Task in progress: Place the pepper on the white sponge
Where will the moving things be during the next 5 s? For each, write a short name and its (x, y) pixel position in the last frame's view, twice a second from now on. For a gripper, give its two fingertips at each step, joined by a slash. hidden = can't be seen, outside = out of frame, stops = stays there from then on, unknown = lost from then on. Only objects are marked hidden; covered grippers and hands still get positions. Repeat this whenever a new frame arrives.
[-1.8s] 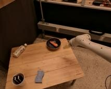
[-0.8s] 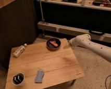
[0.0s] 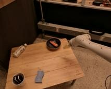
robot's right gripper: (63, 47)/(70, 40) (61, 43)/(68, 37) (55, 41)/(61, 34) (54, 43)/(59, 35) (55, 45)/(59, 38) (54, 47)/(58, 40) (53, 48)/(57, 41) (54, 45)/(59, 39) (54, 45)/(59, 39) (54, 46)/(57, 42) (53, 47)/(56, 42)

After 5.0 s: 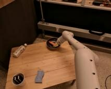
orange pointed pepper: (53, 44) (53, 44) (53, 44) (53, 44) (53, 44) (53, 44) (53, 44) (52, 44) (53, 44) (53, 43) (52, 37)
robot's right gripper: (53, 47)/(56, 42) (53, 47)/(56, 41) (53, 44)/(57, 37) (53, 46)/(57, 40) (53, 47)/(57, 41) (53, 47)/(56, 43) (53, 47)/(55, 43) (53, 47)/(55, 43) (54, 47)/(55, 45) (54, 44)/(55, 44) (55, 39)/(55, 39)

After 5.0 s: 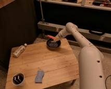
orange pointed pepper: (52, 37) (53, 42) (54, 48) (54, 49) (54, 49) (51, 51) (43, 59) (39, 65) (36, 69) (34, 73) (35, 76)
robot's right gripper: (55, 39)/(55, 39) (56, 44)/(57, 44) (59, 51)/(59, 51) (58, 50)/(58, 50) (58, 50)/(58, 50) (55, 52)/(55, 51) (47, 59)/(47, 58) (41, 66)/(41, 66) (40, 70)/(40, 69) (38, 73)/(38, 73) (39, 76)/(39, 76)

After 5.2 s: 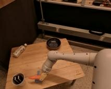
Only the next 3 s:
orange pointed pepper: (35, 77) (37, 78) (37, 78) (37, 78) (37, 78) (38, 77) (37, 76)
grey wavy sponge: (40, 77) (39, 77) (39, 77) (39, 77) (39, 77) (39, 75) (39, 74)
robot's right gripper: (39, 77)/(39, 76) (40, 78)/(40, 77) (41, 78)/(41, 77) (40, 81)/(41, 74) (41, 83)/(41, 72) stops

